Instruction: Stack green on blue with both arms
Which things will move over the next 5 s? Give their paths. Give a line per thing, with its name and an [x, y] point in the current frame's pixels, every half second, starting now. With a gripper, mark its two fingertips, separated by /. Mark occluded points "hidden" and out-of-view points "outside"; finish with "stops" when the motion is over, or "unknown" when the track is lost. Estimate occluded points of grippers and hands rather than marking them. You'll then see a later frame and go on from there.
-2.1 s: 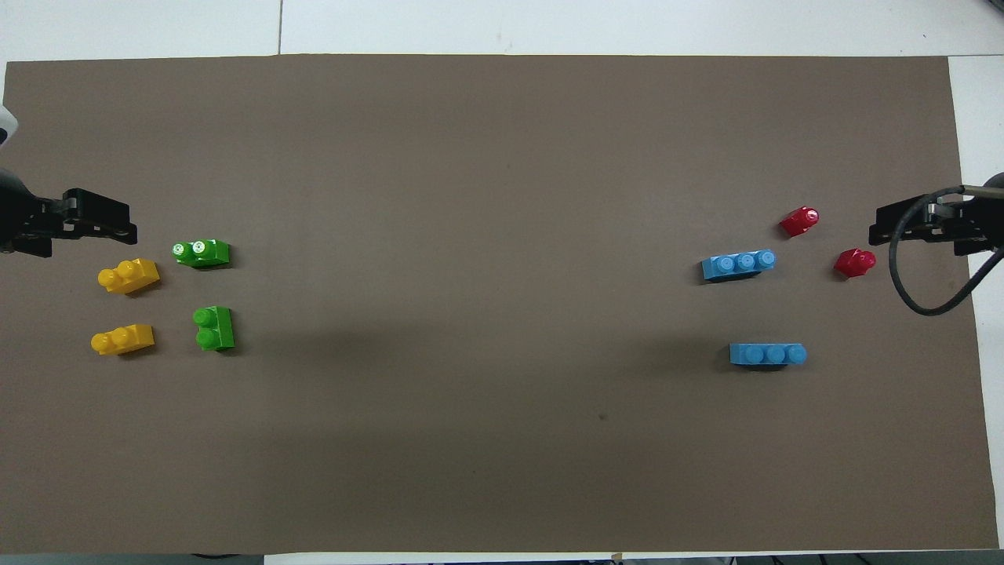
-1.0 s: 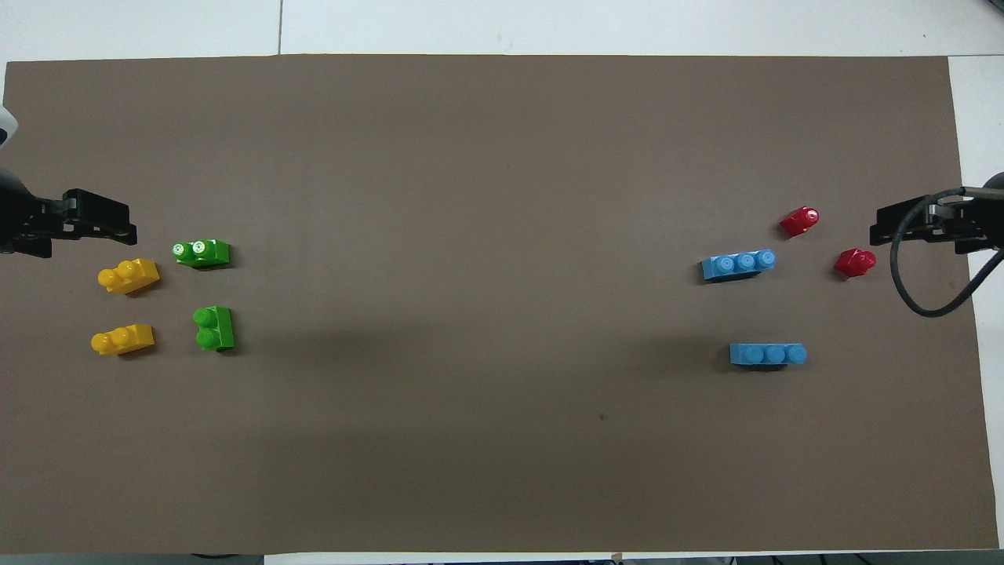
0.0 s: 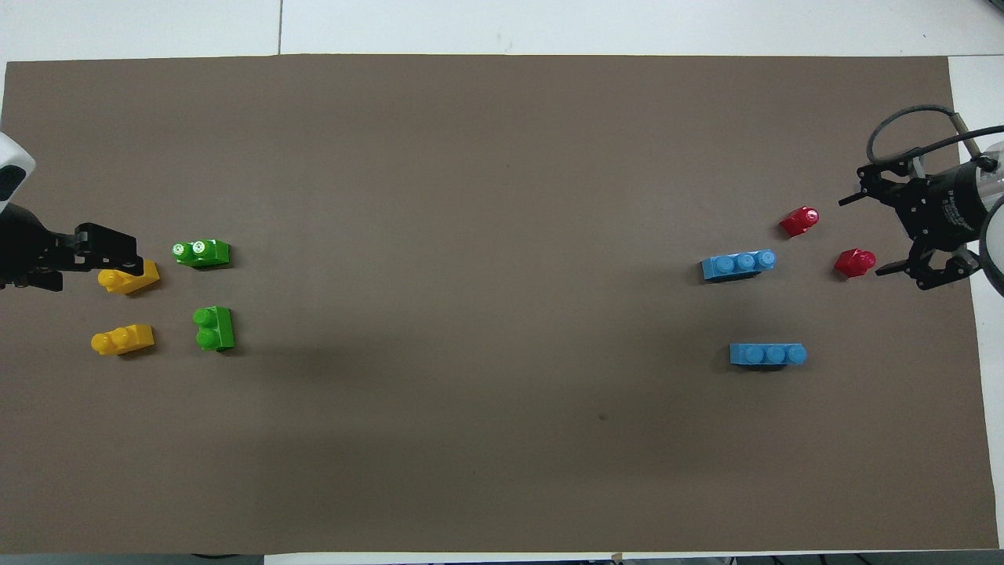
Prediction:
green two-stud brick: [215, 328] [215, 328] [215, 328] [215, 328] [215, 328] [215, 328] [215, 328] [203, 323] [179, 312] [163, 301] [169, 296]
long blue brick: [739, 265] [739, 265] [739, 265] [739, 265] [739, 265] [739, 265] [739, 265] [739, 263] [739, 257] [700, 231] [615, 237]
robot's left gripper: [132, 265]/[56, 280] [157, 288]/[86, 303] [190, 310]/[126, 323] [210, 326]/[149, 339] [224, 320]/[167, 333] [230, 319]/[178, 331] [224, 325]/[198, 332] [213, 318]/[193, 325] [188, 300]/[166, 309] [170, 283]/[149, 296] [172, 281]/[151, 297]
robot's right gripper: [879, 266]/[844, 203] [840, 271]/[821, 211] [806, 274]/[796, 215] [783, 281]/[771, 224] [776, 283]/[763, 228] [770, 281]/[757, 227] [758, 279]/[746, 226] [752, 282]/[741, 229] [742, 268]/[738, 244] [717, 245]/[714, 224] [602, 250]/[600, 227]

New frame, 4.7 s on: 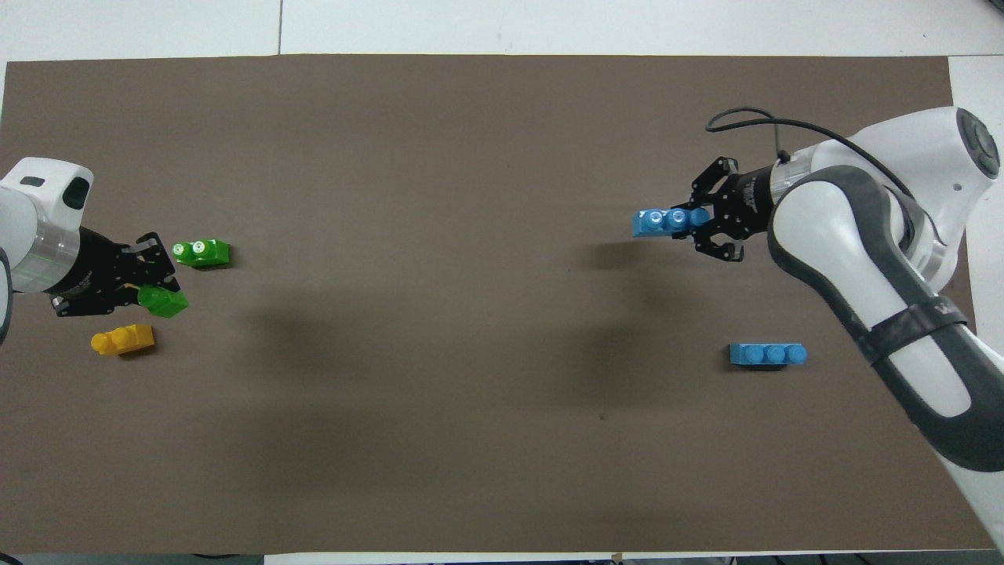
green two-stud brick: [160, 298] [175, 294] [189, 290] [211, 275] [294, 270] [380, 278] [421, 296] [442, 304] stops
long blue brick: [671, 221] [577, 247] [482, 272] [469, 291] [467, 300] [465, 306] stops
robot's left gripper: [169, 283]/[147, 297] [181, 278]/[160, 295] [199, 276]/[179, 295] [212, 261]/[199, 285] [290, 257]/[287, 281] [383, 267]/[384, 290] [429, 280]/[428, 302] [440, 292]/[438, 313] [443, 285]/[441, 307] [444, 291]/[444, 313] [448, 295]/[448, 317]
robot's right gripper: [674, 234]/[672, 212] [569, 258]/[568, 235] [491, 285]/[491, 262] [479, 301]/[478, 279] [471, 310]/[470, 289] [472, 316]/[472, 295] stops

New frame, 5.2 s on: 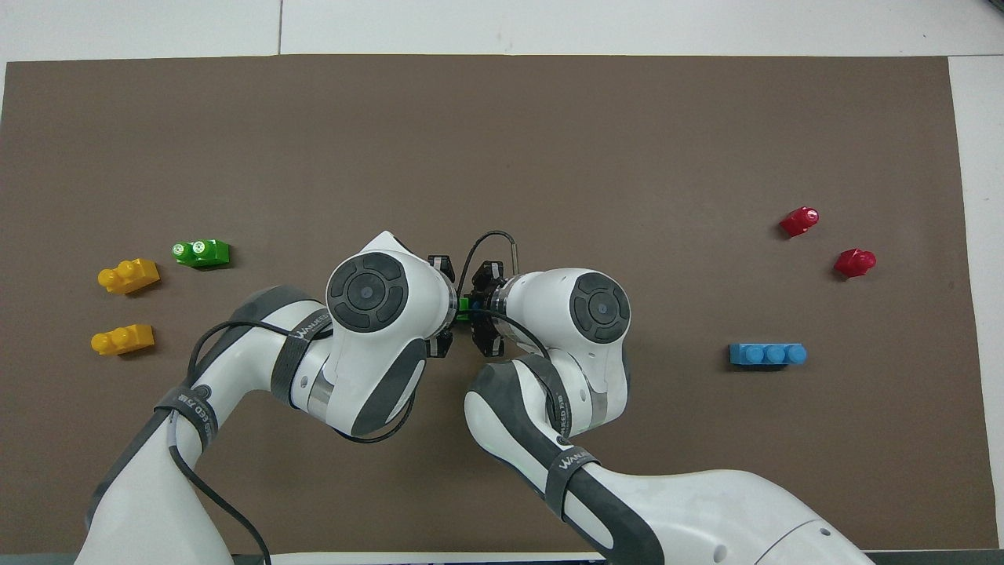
robot's left gripper: [448, 296]/[448, 317] [447, 294]/[446, 315] [417, 253]/[415, 310] [354, 220]/[348, 284] [221, 225]/[199, 293] [146, 236]/[94, 294] [158, 269]/[84, 294] [146, 253]/[66, 268] [152, 242]/[70, 253] [166, 253]/[84, 263] [162, 253]/[78, 265]
robot's right gripper: [468, 318]/[467, 298] [473, 322]/[473, 290] [484, 324]/[486, 269] [532, 299]/[534, 240] [626, 256]/[614, 192] [732, 224]/[686, 176] [837, 230]/[766, 212] [894, 234]/[815, 227] [909, 234]/[829, 227] [918, 237]/[838, 230] [932, 236]/[849, 229]

